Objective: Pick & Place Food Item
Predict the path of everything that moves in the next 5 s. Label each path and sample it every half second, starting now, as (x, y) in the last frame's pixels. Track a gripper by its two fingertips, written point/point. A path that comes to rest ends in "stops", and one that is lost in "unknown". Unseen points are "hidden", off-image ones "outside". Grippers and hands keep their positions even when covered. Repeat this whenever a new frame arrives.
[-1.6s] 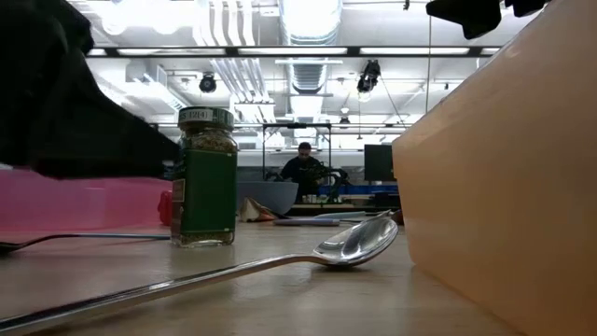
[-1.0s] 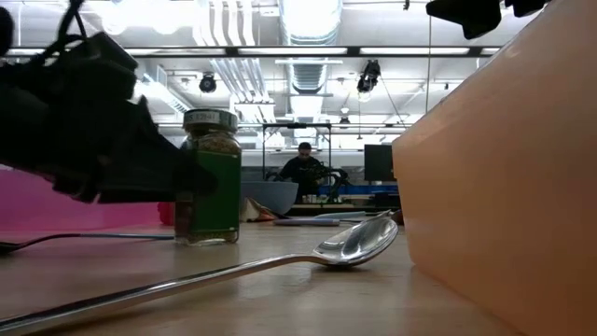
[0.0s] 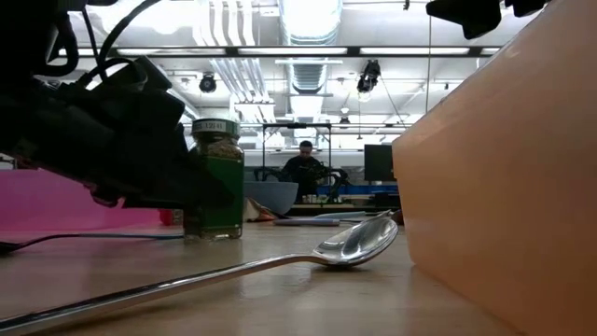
spice jar with green label: (214, 180) (233, 178) (252, 176) (299, 160) (364, 164) (402, 178) (410, 183) stops
robot's left gripper: (210, 202)/(231, 197) (213, 203)/(228, 200) (234, 200)/(249, 196) (294, 181)/(309, 176) (364, 193)/(383, 192) (404, 197)/(427, 192) (407, 203)/(432, 197) (402, 209)/(438, 201) (391, 193)/(429, 182) (297, 107)/(308, 80) (207, 73)/(186, 43)

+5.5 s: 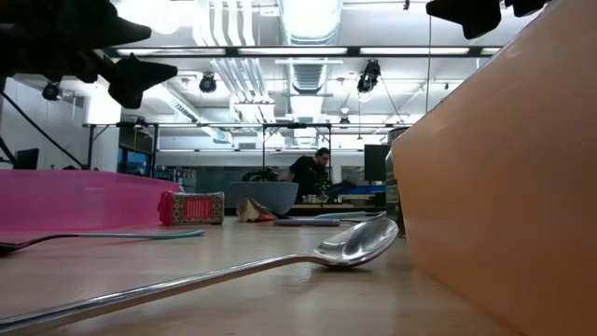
robot's left gripper: (177, 69)/(149, 33) (176, 73)/(149, 38) (174, 85)/(147, 53) (160, 130)/(132, 111) (160, 131)/(131, 111) (160, 131)/(131, 111) (160, 131)/(131, 111) (160, 131)/(131, 112) (160, 132)/(131, 112) (159, 132)/(131, 113) (158, 136)/(129, 118)
robot's right gripper: outside/(426, 8) outside/(426, 9) outside/(426, 9) outside/(426, 9) outside/(426, 9) outside/(426, 9) outside/(422, 11) outside/(419, 19) (428, 6)/(420, 45) (405, 25)/(403, 47) (402, 65)/(412, 88)

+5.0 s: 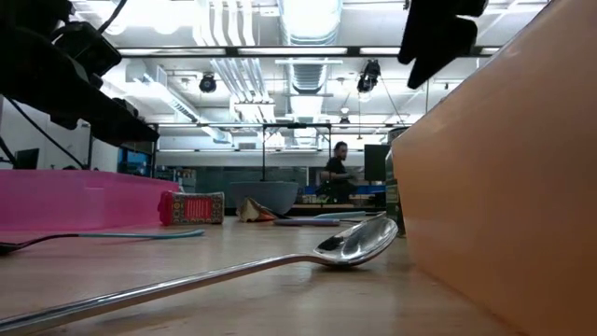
robot's right gripper: (402, 65)/(412, 88) (405, 99)/(420, 115) (394, 104)/(417, 119) (394, 127)/(417, 140) (395, 153)/(419, 165) (393, 156)/(419, 167) (395, 160)/(423, 171) (398, 162)/(417, 170) (398, 162)/(416, 170) (400, 163)/(417, 170) (403, 164)/(417, 170)

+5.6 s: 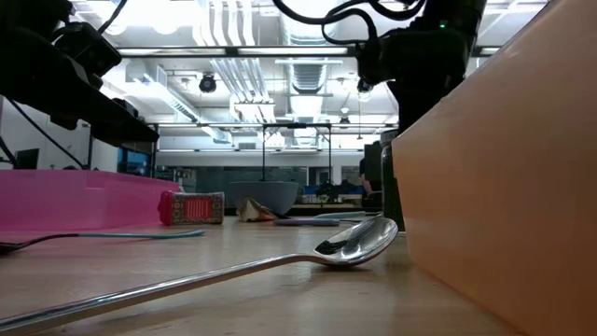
spice jar with green label: (406, 183) (402, 182) (401, 182) (399, 182) (399, 181) (396, 170) (399, 133) (439, 99) hidden hidden hidden
robot's right gripper: (404, 165)/(411, 168) (403, 165)/(408, 167) (403, 165)/(408, 167) (402, 164)/(407, 167) (401, 164)/(406, 167) (397, 151)/(403, 155) (398, 121)/(404, 127) (445, 70)/(454, 79) (476, 79)/(486, 84) (467, 125)/(478, 129) (465, 159)/(477, 160)

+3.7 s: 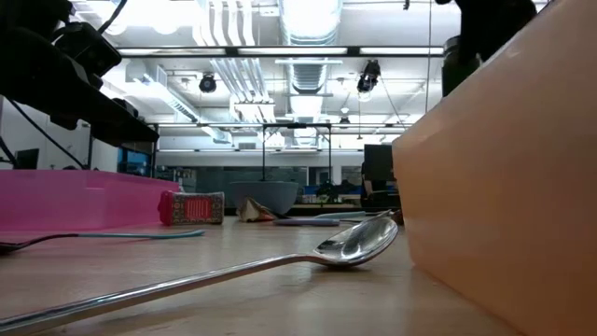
robot's right gripper: (466, 63)/(476, 71) (471, 101)/(482, 104) (473, 142)/(485, 144) (462, 164)/(475, 165) (468, 174)/(481, 175) (465, 171)/(478, 172) (461, 171)/(482, 173) (451, 152)/(473, 156) (429, 104)/(445, 116) (387, 74)/(395, 94) (341, 1)/(342, 27)

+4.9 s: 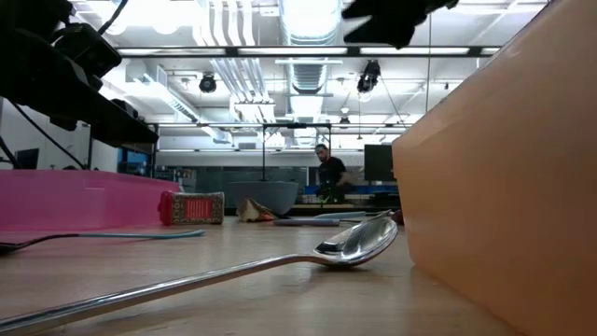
robot's left gripper: (157, 138)/(128, 120) (154, 143)/(125, 127) (153, 146)/(124, 131) (153, 146)/(124, 131) (153, 146)/(124, 131) (153, 150)/(127, 137) (157, 141)/(150, 105) (172, 117)/(177, 88) (202, 124)/(218, 112) (186, 145)/(210, 133) (188, 154)/(212, 142)
robot's right gripper: (341, 17)/(343, 40) outside/(366, 17) outside/(370, 18) stops

